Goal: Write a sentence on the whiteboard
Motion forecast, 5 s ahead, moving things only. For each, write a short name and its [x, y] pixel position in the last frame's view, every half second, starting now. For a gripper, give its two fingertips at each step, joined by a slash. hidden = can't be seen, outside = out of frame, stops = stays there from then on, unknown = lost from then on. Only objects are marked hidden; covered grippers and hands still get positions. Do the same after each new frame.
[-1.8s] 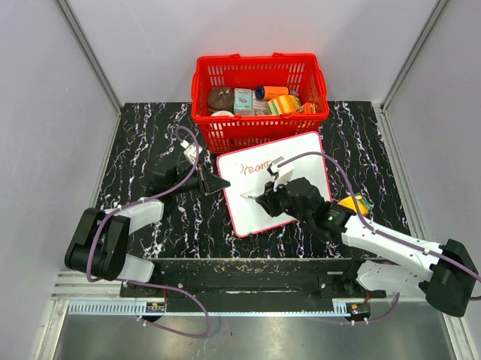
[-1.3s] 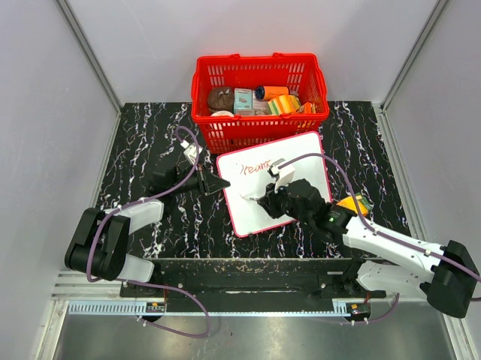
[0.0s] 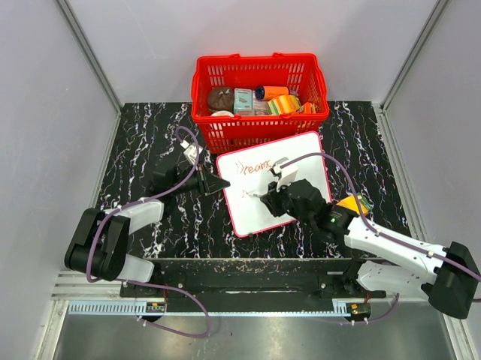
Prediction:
marker pen: [264, 197] [265, 197] [265, 194] [267, 191] [269, 193] [268, 194] [268, 197] [270, 197] [270, 195] stops

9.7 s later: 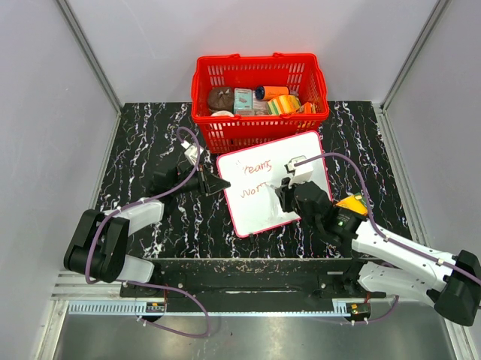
marker pen: [279, 189] [279, 187] [278, 186] [278, 187] [279, 194] [281, 196] [283, 189] [281, 180] [282, 181] [284, 187] [285, 195]
robot's right gripper: [278, 189]/[280, 189] [278, 188]/[280, 187] [277, 186]/[279, 185] [277, 188]/[280, 187] [278, 195]/[280, 194] [281, 196]/[283, 196] [282, 188]/[285, 187] [281, 179]/[283, 179] [282, 182]/[285, 181] [284, 189]/[286, 188] [285, 195]/[287, 195]

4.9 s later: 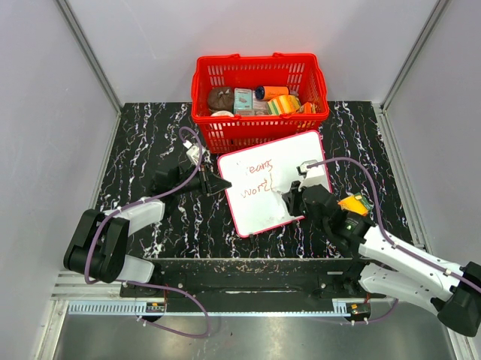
marker pen: [286, 195] [285, 194] [285, 188] [286, 189] [288, 193] [292, 191] [298, 186] [301, 183] stops
robot's left gripper: [230, 183]/[231, 184] [230, 184]/[231, 184] [230, 184]/[231, 184] [230, 184]/[231, 184] [230, 184]/[231, 184] [231, 183]/[231, 184] [226, 182]/[232, 187] [214, 181]/[228, 189] [227, 203]/[234, 203] [236, 206]/[239, 205] [241, 200]/[241, 200]
robot's right gripper: [285, 195]/[287, 194] [284, 193]/[286, 193] [284, 188]/[286, 187] [286, 186]/[288, 186] [287, 192]/[290, 192] [291, 193]/[293, 193] [296, 185]/[299, 185] [300, 183]/[303, 183] stops

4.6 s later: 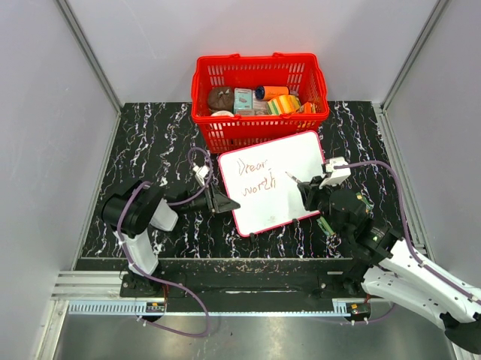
red-framed whiteboard: [276, 183] [271, 181] [265, 180] [261, 181] stops
marker pen: [301, 183] [301, 183] [301, 183] [300, 183] [296, 184] [285, 176] [284, 176] [285, 183] [284, 185] [285, 188] [287, 193]
robot's left gripper: [237, 205]/[240, 204] [241, 199]/[241, 199] [226, 198]/[226, 198] [222, 201]/[222, 202] stops
robot's right gripper: [300, 183]/[303, 183] [300, 183]/[302, 183] [300, 183]/[302, 183] [299, 183]/[301, 183] [294, 185]/[297, 184] [283, 175]/[285, 175] [283, 175]/[285, 175] [283, 183]/[285, 183] [283, 185]/[285, 184] [283, 188]/[285, 188] [286, 196]/[288, 195]

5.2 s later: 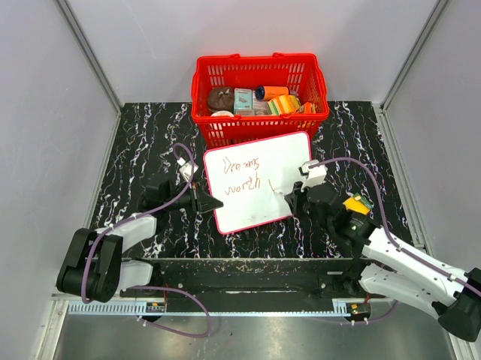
marker pen: [289, 196] [284, 185] [284, 183] [284, 183] [285, 184] [285, 185] [286, 185] [287, 186] [288, 187] [292, 183] [295, 181]
robot's right gripper: [287, 196]/[289, 195] [282, 185]/[285, 184] [282, 183]/[284, 182] [283, 183]/[285, 182] [284, 186]/[286, 185] [284, 184]/[286, 184] [285, 183]/[287, 183] [286, 188]/[289, 187] [286, 187]/[288, 187] [289, 183]/[292, 183] [291, 181]/[293, 181]

